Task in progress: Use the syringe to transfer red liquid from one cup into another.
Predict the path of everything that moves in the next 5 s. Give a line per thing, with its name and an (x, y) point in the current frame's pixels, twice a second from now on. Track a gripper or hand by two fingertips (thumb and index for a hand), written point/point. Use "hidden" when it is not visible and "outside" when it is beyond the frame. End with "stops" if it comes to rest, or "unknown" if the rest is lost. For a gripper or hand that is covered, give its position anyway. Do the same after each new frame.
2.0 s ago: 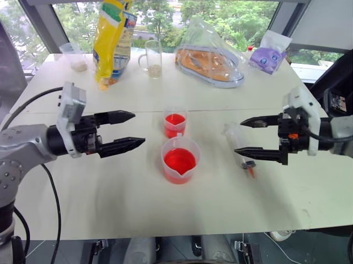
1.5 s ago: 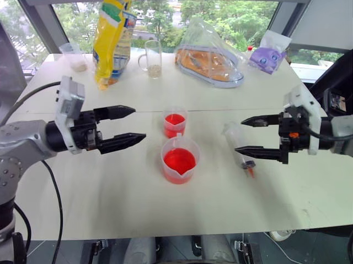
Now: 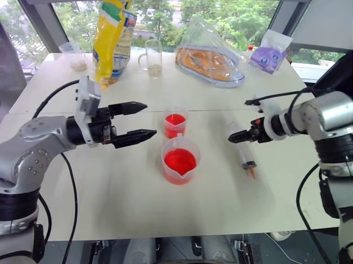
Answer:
clear syringe with orange tip: (240, 147) (241, 146) (236, 134) (214, 84) (183, 124) (179, 134) (177, 137) (178, 138) (178, 138) (179, 136) (179, 135)
left gripper: (148, 106)/(157, 131) (147, 109)/(158, 134) (147, 107)/(157, 133) (146, 99)/(152, 127) (151, 96)/(154, 124) (157, 108)/(157, 140) (168, 108)/(167, 139) (172, 114)/(171, 133) (175, 119)/(175, 128) (178, 118)/(178, 122) (178, 115)/(178, 118)
right gripper: (234, 134)/(228, 139) (233, 141)/(228, 146) (230, 128)/(221, 133) (221, 85)/(200, 90) (186, 119)/(171, 132) (182, 126)/(168, 141) (180, 129)/(167, 145) (181, 129)/(167, 146) stops
hand on the right: outside (347, 122)/(349, 131) outside outside (345, 122)/(349, 130) (346, 113)/(341, 124) stops

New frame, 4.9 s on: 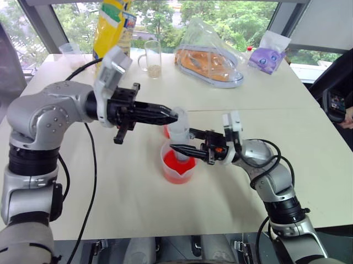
clear syringe with orange tip: (179, 135) (179, 135) (174, 136) (179, 122) (189, 65) (182, 69) (175, 73) (172, 77) (170, 79) stops
left gripper: (178, 115)/(178, 119) (179, 113)/(178, 117) (176, 103)/(176, 117) (142, 88)/(146, 113) (132, 82)/(140, 106) (149, 55)/(161, 76) (165, 27)/(181, 46) (175, 32)/(182, 41) (178, 43)/(179, 46) (177, 47)/(178, 50) (177, 48)/(179, 51)
right gripper: (183, 129)/(169, 145) (183, 129)/(170, 145) (179, 131)/(165, 147) (184, 118)/(168, 135) (195, 67)/(175, 79) (187, 67)/(169, 79) (180, 68)/(163, 79) (176, 72)/(161, 82) stops
hand on the right: (346, 113)/(339, 124) (346, 113)/(339, 124) (345, 112)/(338, 124) (346, 114)/(341, 125) (345, 113)/(338, 124) (342, 114)/(336, 125) (340, 115)/(335, 126) (340, 117)/(335, 126) stops

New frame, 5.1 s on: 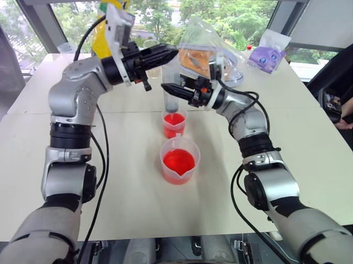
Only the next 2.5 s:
clear syringe with orange tip: (171, 80) (177, 73) (200, 77) (237, 111) (247, 143) (247, 143)
left gripper: (178, 48)/(179, 51) (152, 44)/(163, 59) (139, 79)/(150, 99) (145, 106)/(154, 128) (146, 113)/(156, 134) (145, 116)/(155, 138)
right gripper: (175, 74)/(161, 84) (181, 66)/(166, 76) (202, 73)/(189, 80) (232, 107)/(226, 110) (246, 128)/(236, 134) (254, 117)/(237, 128)
hand on the right: (341, 119)/(335, 125) (344, 110)/(329, 116) (334, 98)/(322, 106) outside outside outside

